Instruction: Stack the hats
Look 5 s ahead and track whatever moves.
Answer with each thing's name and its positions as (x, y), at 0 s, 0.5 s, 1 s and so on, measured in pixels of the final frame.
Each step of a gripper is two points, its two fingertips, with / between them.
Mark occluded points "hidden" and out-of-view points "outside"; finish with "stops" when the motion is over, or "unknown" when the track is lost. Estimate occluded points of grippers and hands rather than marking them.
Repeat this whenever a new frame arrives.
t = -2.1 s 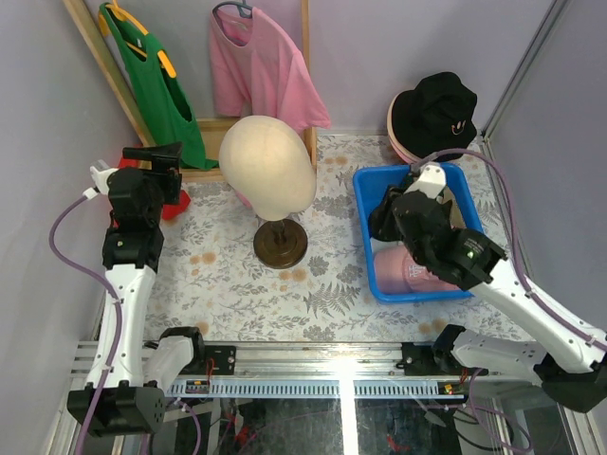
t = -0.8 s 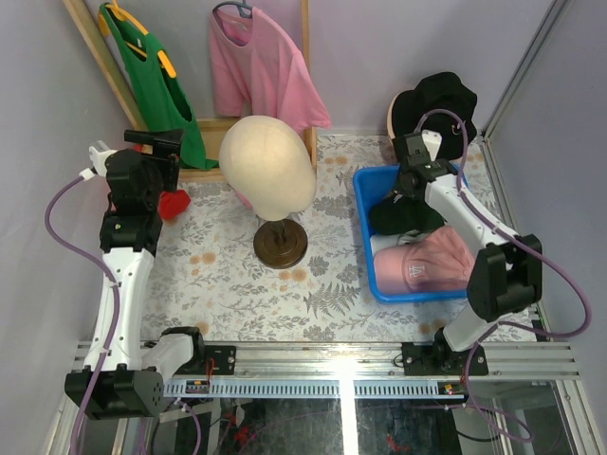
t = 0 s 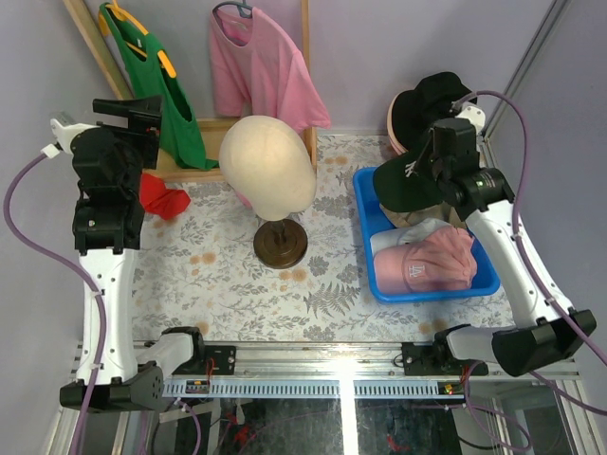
dark green NY baseball cap: (410, 173) (414, 150) (410, 79) (374, 63) (348, 66) (329, 67) (317, 53) (322, 40) (321, 42) (316, 36) (315, 35)
robot's left gripper: (153, 129)/(155, 97) (150, 96)/(157, 63) (201, 54)/(204, 27) (275, 53)/(268, 29) (312, 55)/(298, 34) (309, 56)/(300, 52) (295, 52)/(295, 52) (307, 48)/(307, 48) (318, 54)/(318, 54) (319, 50)/(319, 49) (315, 48)/(315, 47)
robot's right gripper: (423, 159)/(423, 159) (429, 139)/(429, 139) (435, 74)/(435, 74) (407, 53)/(407, 53) (384, 59)/(384, 59) (353, 58)/(353, 58) (357, 60)/(365, 62) (366, 73)/(372, 82) (397, 84)/(391, 99) (388, 94)/(376, 114) (366, 87)/(350, 108)

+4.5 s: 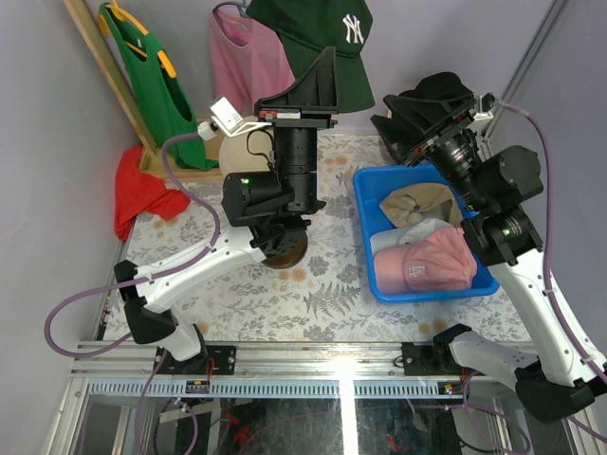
dark green NY baseball cap: (316, 35) (315, 35) (299, 46) (269, 58) (254, 47) (241, 39) (230, 34) (210, 44) (196, 58) (216, 73) (241, 90)
robot's left gripper: (319, 49)/(319, 49) (315, 48)/(315, 47) (307, 62)/(307, 62) (268, 89)/(274, 86) (174, 116)/(181, 98) (166, 115)/(174, 88) (194, 78)/(205, 65) (205, 69)/(211, 61) (193, 57)/(193, 57) (153, 78)/(153, 78) (173, 102)/(173, 102)
robot's right gripper: (387, 94)/(374, 113) (364, 86)/(349, 107) (357, 81)/(353, 85) (327, 82)/(327, 82) (304, 69)/(304, 69) (307, 46)/(307, 46) (293, 52)/(293, 52) (274, 63)/(274, 63) (259, 73)/(259, 73) (290, 86)/(290, 86) (301, 104)/(301, 104)

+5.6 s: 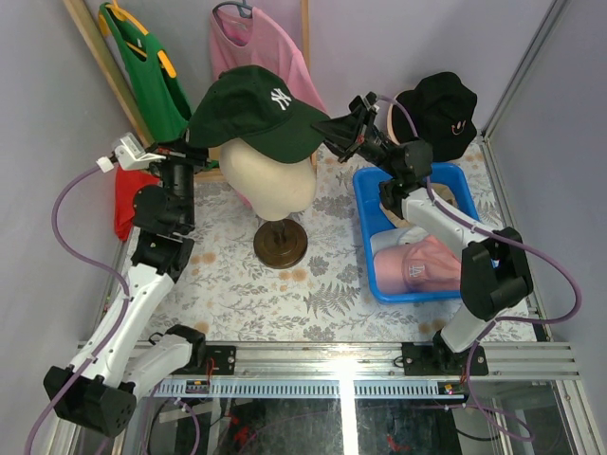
dark green NY baseball cap: (257, 112) (263, 128) (267, 144) (273, 154) (277, 156) (278, 158) (279, 158) (279, 158) (280, 157) (281, 159) (281, 162)
mannequin head on stand: (270, 184) (271, 185) (273, 190) (274, 192) stops
robot's left gripper: (195, 122)/(195, 122) (200, 137)/(200, 137) (205, 147)/(205, 147) (213, 157)/(213, 157) (221, 166)/(221, 165) (225, 170)/(225, 169) (226, 173)/(226, 172) stops
robot's right gripper: (312, 123)/(312, 123) (316, 137)/(316, 137) (319, 149)/(319, 150) (327, 150)/(326, 152) (331, 154)/(328, 156) (331, 157)/(329, 159) (337, 151)/(332, 155) (341, 149)/(334, 157) (332, 160)/(327, 168) (332, 165)/(331, 166) (338, 169)/(337, 170)

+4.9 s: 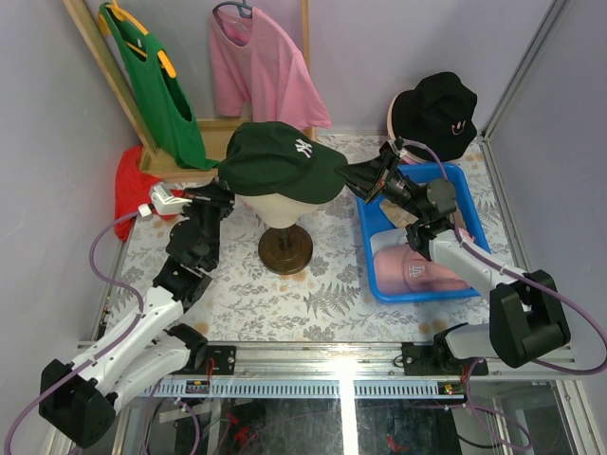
dark green NY baseball cap: (282, 161) (280, 167) (280, 169) (282, 163) (281, 163) (281, 166) (280, 176) (281, 167) (280, 157) (274, 157) (278, 155)
robot's left gripper: (227, 174)/(228, 173) (221, 186)/(225, 179) (222, 195)/(227, 186) (233, 204)/(237, 185) (239, 217)/(237, 192) (234, 221)/(237, 196) (224, 224)/(234, 209) (223, 217)/(237, 200) (219, 215)/(234, 192) (210, 218)/(223, 195) (213, 202)/(245, 190)
robot's right gripper: (336, 168)/(336, 169) (337, 173)/(336, 174) (336, 172)/(336, 173) (339, 166)/(338, 167) (336, 163)/(336, 164) (337, 162)/(336, 163) (335, 162)/(335, 163) (336, 154)/(335, 155) (332, 140)/(332, 141) (322, 145)/(321, 146) (329, 134)/(328, 135)

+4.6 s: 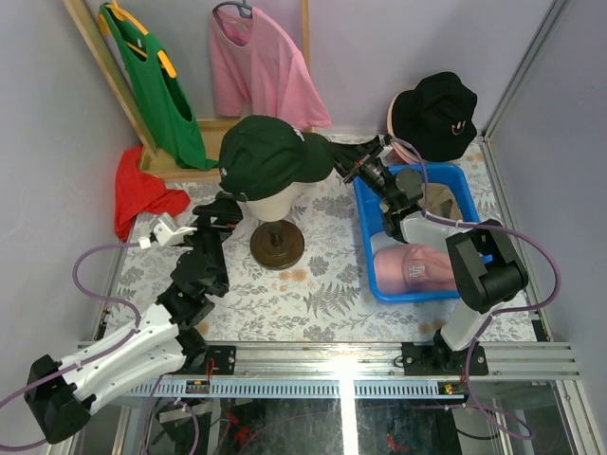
dark green NY baseball cap: (272, 157) (281, 155) (272, 162) (271, 162) (269, 162) (278, 162) (289, 163) (294, 170) (294, 177) (297, 181) (302, 183)
mannequin head on stand: (270, 187) (281, 185) (274, 190) (273, 191) (271, 191) (276, 191) (284, 189) (287, 195) (289, 203) (291, 207) (296, 210)
robot's left gripper: (211, 212)/(231, 192) (212, 201)/(246, 193) (203, 208)/(237, 203) (196, 215)/(226, 201) (207, 210)/(240, 204) (202, 214)/(235, 200) (207, 199)/(240, 182) (219, 202)/(248, 189) (220, 204)/(249, 195) (218, 210)/(251, 208) (224, 210)/(257, 213)
robot's right gripper: (323, 143)/(323, 144) (329, 135)/(328, 135) (320, 137)/(320, 138) (313, 138)/(312, 139) (314, 135)/(314, 136) (324, 142)/(323, 143) (350, 165)/(350, 166) (352, 183)/(351, 184) (354, 191)/(356, 203) (358, 221)/(369, 231) (338, 220)/(348, 222)

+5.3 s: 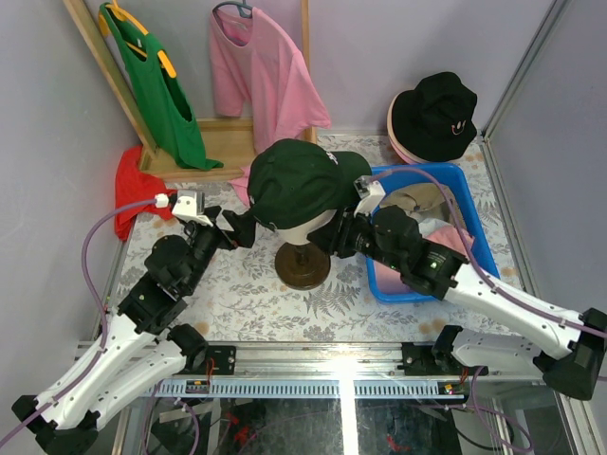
dark green NY baseball cap: (304, 183) (289, 174) (280, 163) (273, 154) (266, 148) stops
mannequin head on stand: (299, 210) (286, 204) (276, 195) (269, 184) (264, 177) stops
robot's left gripper: (226, 208)/(260, 213) (201, 207)/(238, 207) (185, 200)/(225, 194) (185, 192)/(226, 187) (188, 203)/(227, 203) (191, 209)/(222, 200) (190, 209)/(196, 187) (197, 209)/(193, 187) (205, 173)/(204, 148) (214, 187)/(211, 165) (224, 196)/(220, 179)
robot's right gripper: (308, 234)/(316, 233) (287, 227)/(294, 226) (274, 219)/(282, 218) (259, 207)/(267, 207) (249, 200)/(257, 200) (263, 210)/(273, 210) (304, 206)/(314, 205) (347, 159)/(355, 166) (348, 149)/(353, 159) (342, 147)/(345, 158) (336, 144)/(339, 154)

